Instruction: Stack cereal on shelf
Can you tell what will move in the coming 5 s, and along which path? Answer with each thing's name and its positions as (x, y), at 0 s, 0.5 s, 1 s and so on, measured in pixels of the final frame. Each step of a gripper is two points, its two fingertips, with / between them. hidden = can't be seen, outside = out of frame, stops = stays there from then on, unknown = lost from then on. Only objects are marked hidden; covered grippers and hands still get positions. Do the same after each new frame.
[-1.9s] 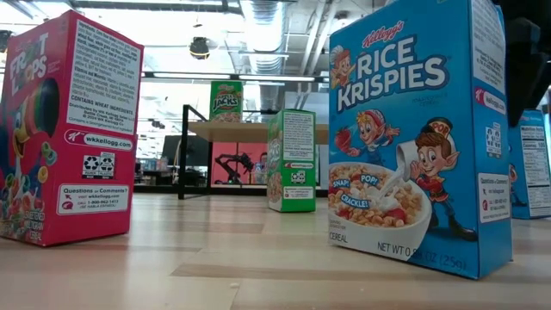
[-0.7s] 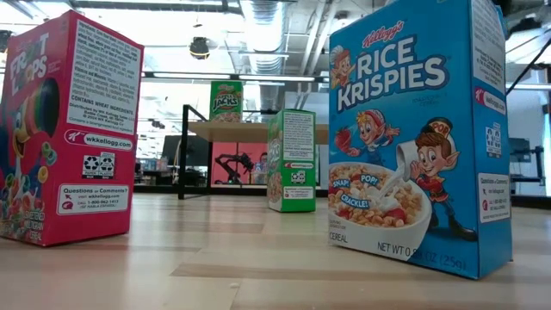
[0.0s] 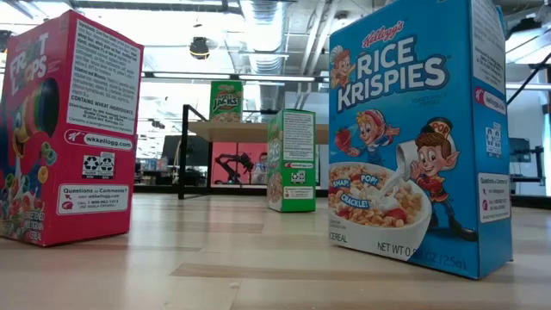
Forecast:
robot's right gripper: (396, 28)/(395, 40) (376, 48)/(370, 50) (355, 51)/(353, 48) (374, 65)/(369, 65) (372, 83)/(365, 84) (371, 83)/(363, 83) (372, 83)/(362, 83) (370, 83)/(361, 82) (368, 82)/(359, 81) (364, 78)/(358, 79) (365, 74)/(359, 79)

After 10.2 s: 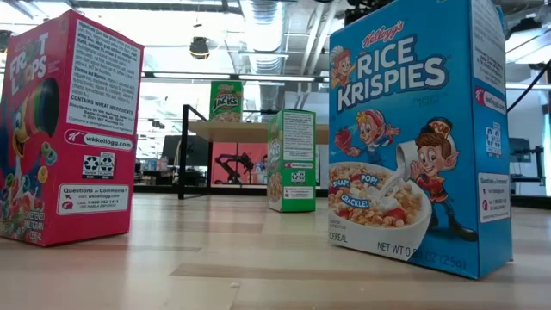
robot's right gripper: (362, 77)/(361, 82) (374, 67)/(375, 72) (385, 70)/(394, 86) (368, 71)/(375, 85) (361, 74)/(369, 86) (374, 66)/(382, 82) (379, 42)/(384, 64) (360, 55)/(363, 76) (348, 73)/(354, 92) (349, 81)/(356, 95) (349, 88)/(356, 101)

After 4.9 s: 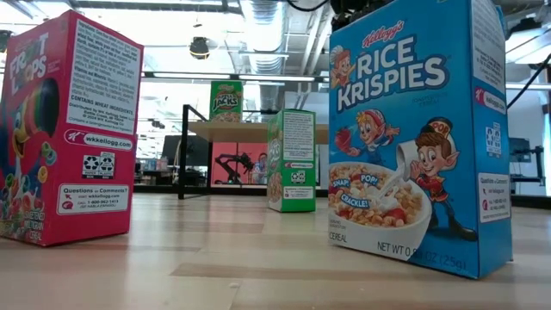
robot's right gripper: (349, 82)/(356, 96) (347, 91)/(355, 103) (346, 93)/(354, 103) (360, 79)/(369, 94) (354, 57)/(362, 75) (346, 84)/(355, 97) (341, 102)/(352, 112) (343, 105)/(354, 112) (331, 114)/(343, 123) (331, 112)/(345, 120) (331, 97)/(343, 109)

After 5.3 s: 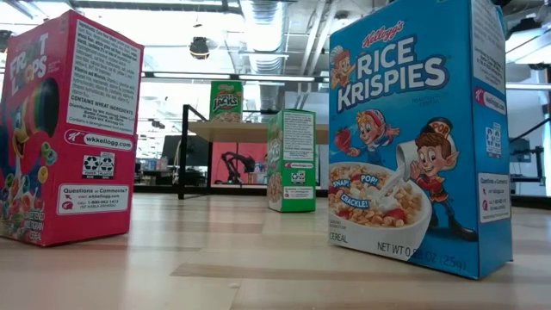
robot's right gripper: (338, 74)/(348, 93) (360, 57)/(368, 81) (391, 80)/(408, 91) (418, 109)/(448, 114) (426, 128)/(458, 128) (431, 146)/(461, 141) (430, 155)/(459, 150) (430, 158)/(453, 154) stops

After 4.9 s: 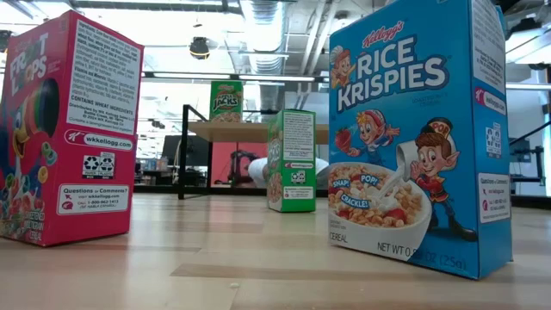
green cereal box: hidden hidden hidden hidden hidden hidden hidden hidden hidden (343, 10) (327, 5)
robot's right gripper: (432, 157)/(453, 154) (433, 157)/(454, 154) (433, 150)/(455, 148) (435, 151)/(452, 149) (442, 146)/(458, 145) (449, 128)/(464, 130) (451, 94)/(465, 99) (466, 86)/(479, 93) (426, 34)/(430, 54) outside outside

